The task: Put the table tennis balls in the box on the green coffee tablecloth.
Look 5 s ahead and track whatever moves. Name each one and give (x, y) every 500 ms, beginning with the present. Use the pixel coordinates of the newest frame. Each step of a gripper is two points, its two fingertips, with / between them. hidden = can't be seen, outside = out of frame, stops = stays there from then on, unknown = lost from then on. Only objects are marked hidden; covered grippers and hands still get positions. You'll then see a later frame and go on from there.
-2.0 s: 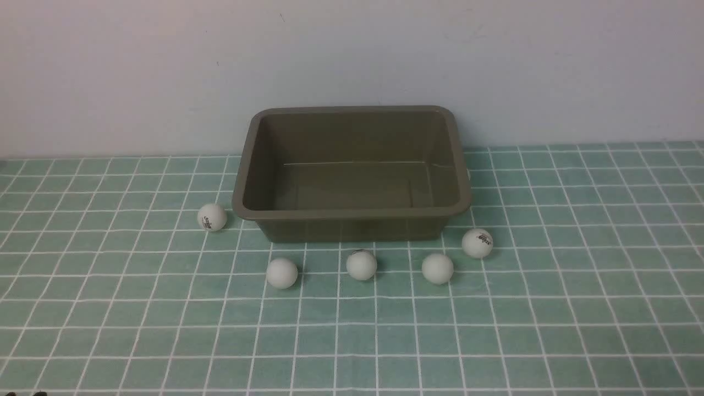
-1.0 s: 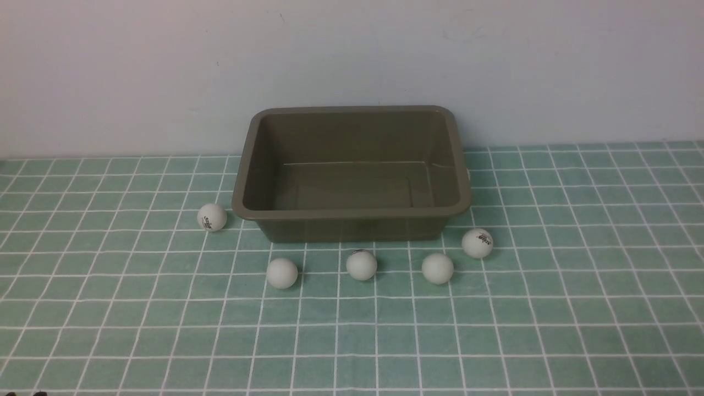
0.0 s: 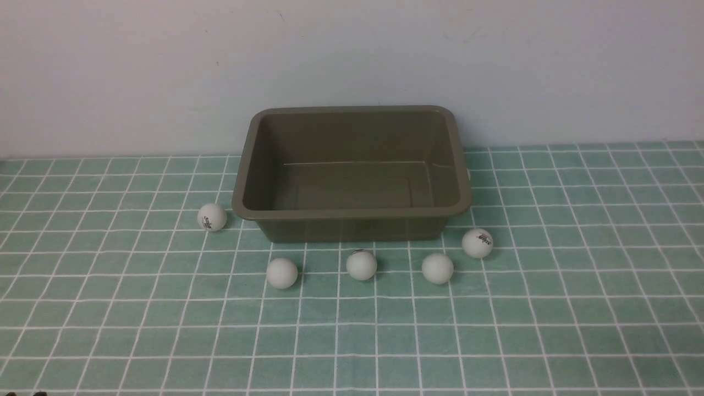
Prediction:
robot's left gripper: outside outside outside outside (32, 362)/(43, 355) (66, 371)/(79, 363) (60, 330)/(105, 340) (81, 297)/(123, 309) stops
robot's right gripper: outside outside outside outside outside outside outside (633, 234)/(668, 212) (503, 222)/(523, 210) (500, 191)/(520, 178) (486, 218)/(504, 202)

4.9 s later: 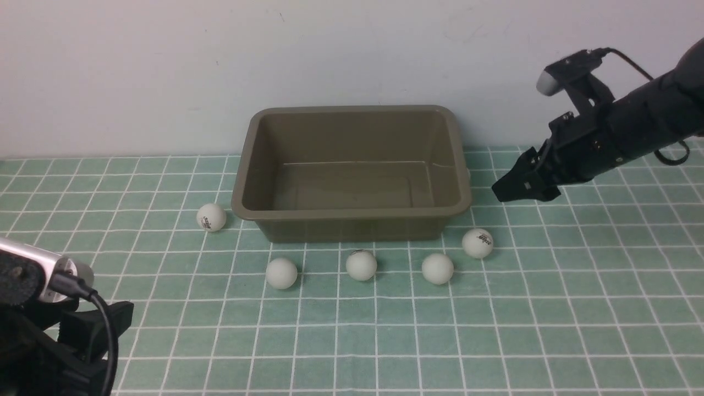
white table tennis ball: (477, 243) (477, 243) (477, 243) hidden (433, 163) (395, 177) (331, 202) (291, 216) (286, 216) (281, 215) (279, 217)
white table tennis ball: (458, 176) (458, 176) (458, 176) (458, 176) (458, 176) (458, 176) (458, 176) (464, 167) (480, 146) (496, 125) (452, 93)
robot's right gripper: (487, 214)/(505, 199) (484, 227)/(502, 213) (466, 247)/(484, 233) (474, 229)/(491, 218) (419, 131)/(436, 121) (425, 169)/(446, 154) (514, 155)/(529, 135) (484, 175)/(491, 148) (461, 187)/(469, 162) (461, 179)/(469, 162) (453, 109)/(463, 94)

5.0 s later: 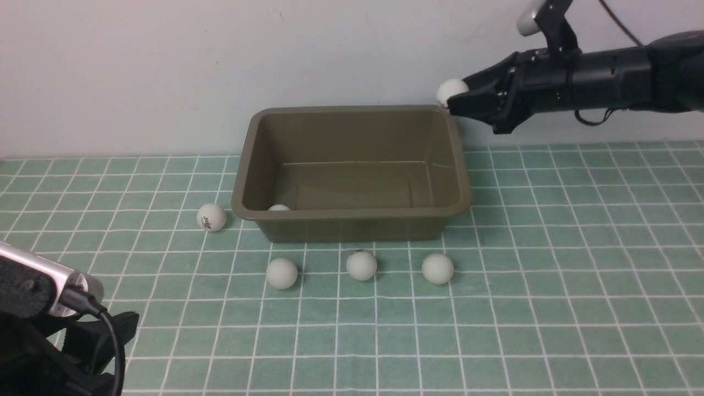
white table tennis ball: (452, 93) (427, 181) (426, 208) (423, 197) (417, 183) (421, 176) (421, 180) (419, 186) stops
white table tennis ball: (438, 268) (438, 268) (438, 268) (438, 268) (438, 268) hidden hidden hidden (445, 168) (416, 185) (392, 216)
robot's right gripper: (453, 109)/(463, 94) (427, 168)/(440, 151) (548, 71)/(574, 47) (486, 243)/(509, 222) (430, 255)/(463, 247) (429, 275)/(461, 271) (432, 276)/(456, 271) (511, 233)/(537, 227) (432, 176)/(455, 163) (404, 187)/(424, 173) (419, 158)/(447, 138)

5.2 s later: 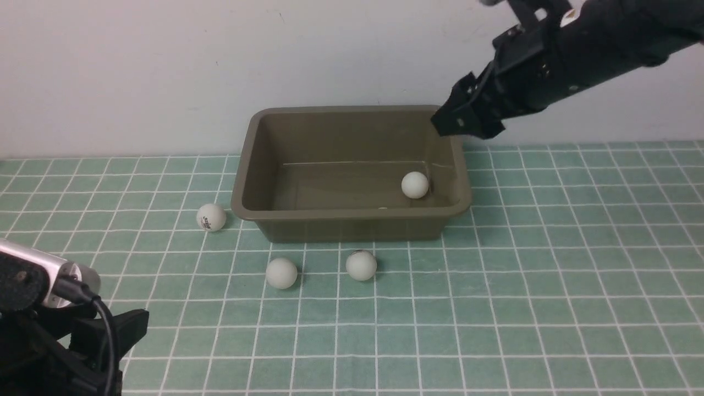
white table tennis ball: hidden hidden hidden hidden hidden hidden hidden hidden (300, 219) (316, 219) (329, 218)
white table tennis ball: (382, 220) (360, 217) (342, 217) (326, 217) (313, 218) (311, 218) (319, 218) (330, 217) (341, 217) (357, 217) (375, 217)
white table tennis ball: (211, 218) (211, 218) (211, 218) (211, 218) (211, 218) (209, 216) (227, 206) (280, 186) (333, 166) (364, 162) (392, 161)
robot's left gripper: (100, 304)/(140, 320) (96, 215)/(134, 222) (122, 194)/(146, 210) (182, 185)/(201, 201) (190, 192)/(212, 211) (206, 210)/(219, 222) (209, 118)/(224, 130) (287, 167)/(300, 188) (194, 123)/(221, 134) (136, 173)/(155, 175) (234, 275)/(251, 285)
robot's right gripper: (438, 131)/(466, 111) (546, 47)/(583, 18) (558, 49)/(595, 20) (555, 52)/(591, 24) (554, 59)/(590, 31) (552, 45)/(589, 18) (551, 37)/(589, 10) (551, 36)/(589, 10) (551, 36)/(589, 10) (550, 44)/(587, 17) (538, 64)/(574, 38)

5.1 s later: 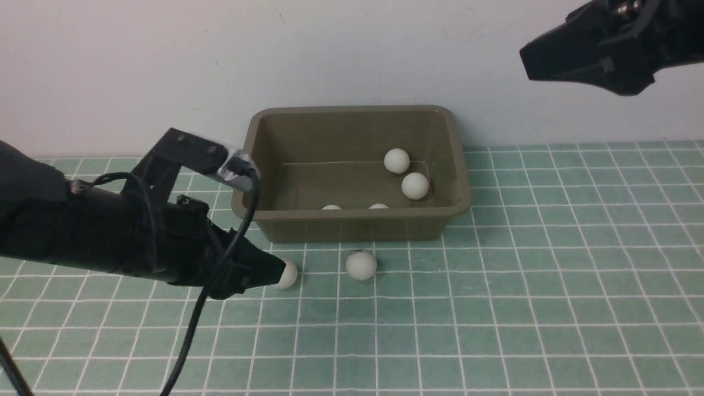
white table tennis ball: (331, 218) (317, 218) (309, 219) (311, 218) (318, 218) (317, 218) hidden hidden hidden hidden hidden
white table tennis ball: (397, 161) (405, 160) (402, 160) (394, 160) (380, 162) stops
white table tennis ball: (282, 273) (282, 273) (283, 268) (298, 266) (323, 276) (328, 289) (335, 293) (347, 289) (358, 285) (362, 286) hidden
robot's left gripper: (251, 263)/(272, 276) (252, 275)/(282, 284) (275, 266)/(304, 275) (290, 267)/(293, 267) (314, 277)/(314, 277) (305, 280)/(332, 290) (330, 296)/(360, 311) (334, 288)/(365, 304) (328, 216)/(362, 232) (352, 254)/(383, 269) (351, 269)/(381, 283)
robot's right gripper: (536, 64)/(571, 38) (530, 62)/(565, 37) (525, 60)/(560, 35) (523, 57)/(557, 33) (523, 54)/(557, 28) (522, 54)/(556, 28) (520, 57)/(554, 32) (520, 63)/(552, 36) (530, 74)/(562, 44) (528, 73)/(560, 44) (523, 75)/(554, 47)

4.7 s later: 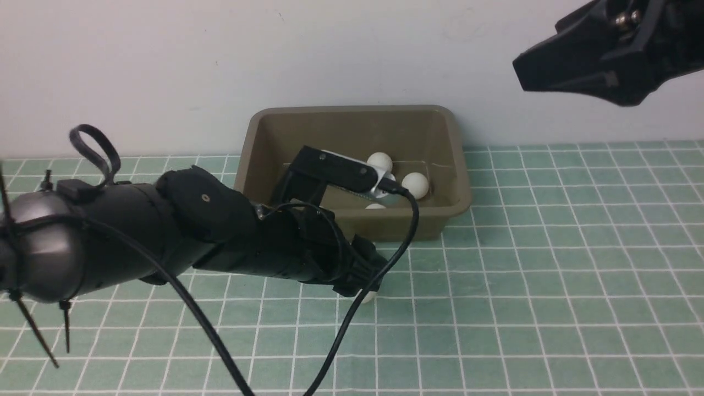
white table tennis ball: (362, 288) hidden hidden (374, 303) (326, 285) hidden hidden hidden (216, 236) hidden (216, 134)
robot's left gripper: (355, 268)/(385, 283) (350, 274)/(380, 288) (356, 283)/(374, 292) (381, 257)/(382, 257) (371, 243)/(375, 247) (296, 269)/(327, 290) (261, 273)/(288, 287) (202, 230)/(231, 244) (221, 211)/(246, 232) (201, 225)/(220, 238) (197, 130)/(218, 146)

